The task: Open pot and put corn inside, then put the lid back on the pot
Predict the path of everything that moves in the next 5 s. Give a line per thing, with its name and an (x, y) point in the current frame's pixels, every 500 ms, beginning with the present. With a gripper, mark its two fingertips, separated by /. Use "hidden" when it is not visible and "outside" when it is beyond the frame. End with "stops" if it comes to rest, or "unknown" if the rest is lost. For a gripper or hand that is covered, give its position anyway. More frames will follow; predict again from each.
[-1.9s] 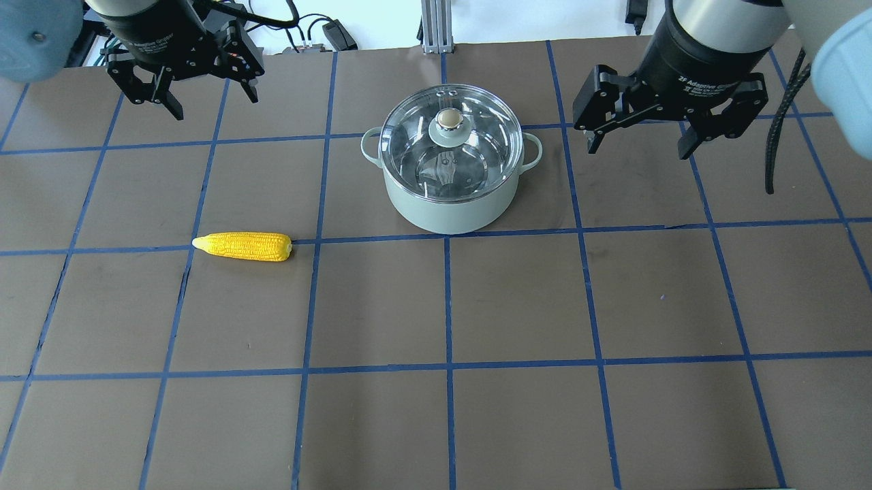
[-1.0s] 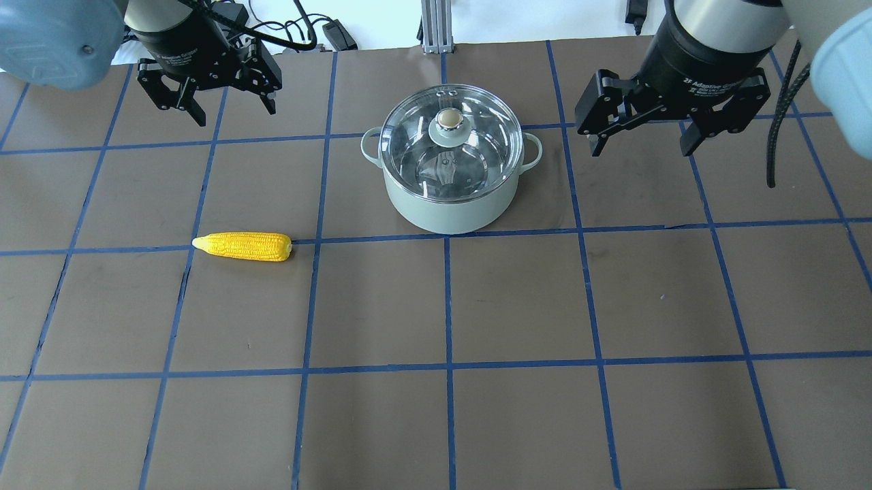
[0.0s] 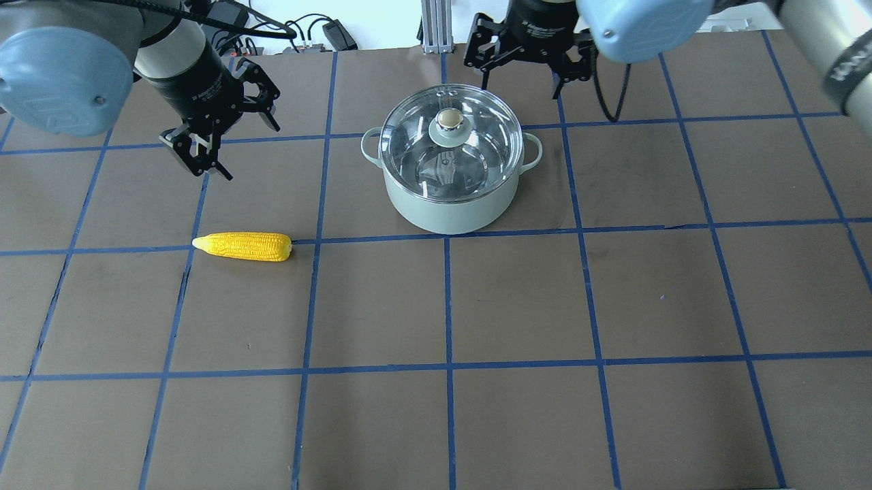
yellow corn cob: (244, 246) (244, 246) (244, 246) (244, 246) (244, 246) (244, 246) (244, 246) (241, 250) (237, 245) (231, 243) (287, 176)
glass pot lid: (451, 140) (451, 140) (451, 140) (451, 140) (451, 140) (458, 134) (468, 123) (563, 138) (629, 166) (642, 176) (641, 175)
robot's left gripper: (230, 173)/(274, 129) (225, 205)/(248, 158) (223, 224)/(237, 180) (230, 240)/(241, 199) (241, 257)/(251, 217) (244, 262)/(254, 223) (246, 270)/(256, 232) (249, 262)/(255, 241) (244, 252)/(248, 237) (246, 244)/(248, 229) (314, 184)/(310, 169)
robot's right gripper: (496, 85)/(562, 94) (430, 111)/(486, 120) (430, 115)/(479, 122) (433, 118)/(477, 123) (438, 120)/(468, 123) (439, 116)/(466, 119) (449, 95)/(479, 97) (537, 98)/(574, 99) (616, 133)/(657, 134) stops

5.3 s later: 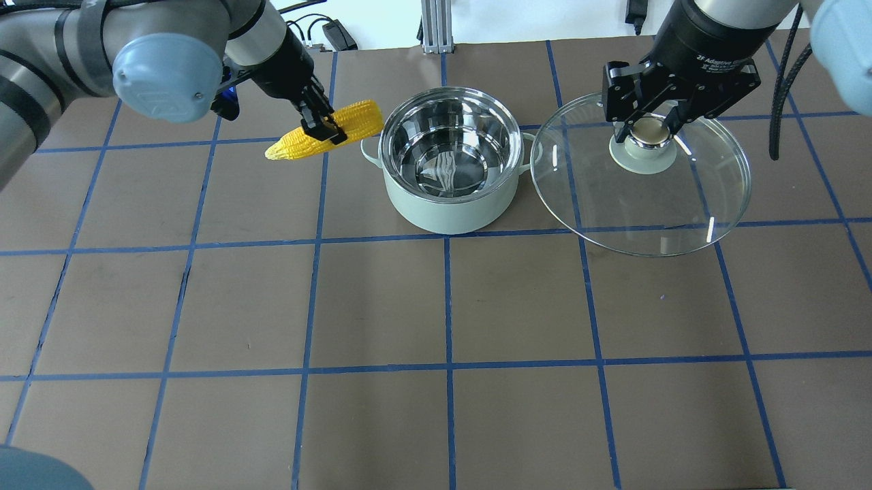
yellow corn cob: (326, 131) (370, 122) (413, 112) (443, 110) (444, 121) (446, 137) (450, 155) stops
glass pot lid: (640, 174) (640, 174) (640, 174) (640, 174) (640, 174) (640, 174) (640, 174) (633, 160) (576, 136) (481, 137) (447, 140)
robot's left gripper: (340, 140)/(336, 125) (407, 109)/(401, 95) (449, 112)/(443, 98) (455, 115)/(451, 100) (456, 128)/(452, 114) (456, 140)/(451, 124) (458, 148)/(445, 110) (451, 132)/(443, 88) (391, 97)/(410, 44) (234, 72)/(285, 34) (156, 51)/(227, 34)
robot's right gripper: (621, 136)/(661, 136) (620, 136)/(661, 135) (620, 136)/(661, 135) (620, 136)/(661, 135) (620, 136)/(661, 135) (620, 136)/(661, 135) (620, 136)/(661, 135) (617, 130)/(658, 130) (544, 95)/(581, 98) (460, 103)/(492, 108) (432, 116)/(461, 120)

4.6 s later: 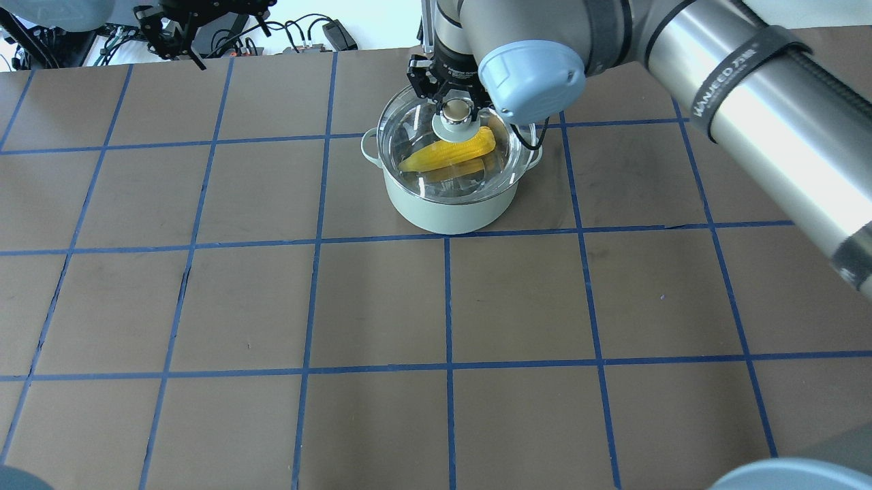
robot's left gripper: (207, 64)/(265, 33) (145, 48)/(219, 36) (147, 56)/(224, 48) (177, 96)/(251, 83) (187, 112)/(259, 99) stops
robot's right gripper: (447, 109)/(477, 115) (431, 115)/(459, 119) (438, 113)/(467, 118) (441, 116)/(468, 122) (441, 120)/(468, 126) (440, 119)/(467, 125) (439, 118)/(467, 124) (438, 115)/(466, 121) (439, 117)/(466, 122) (439, 121)/(466, 126) (430, 105)/(485, 116)

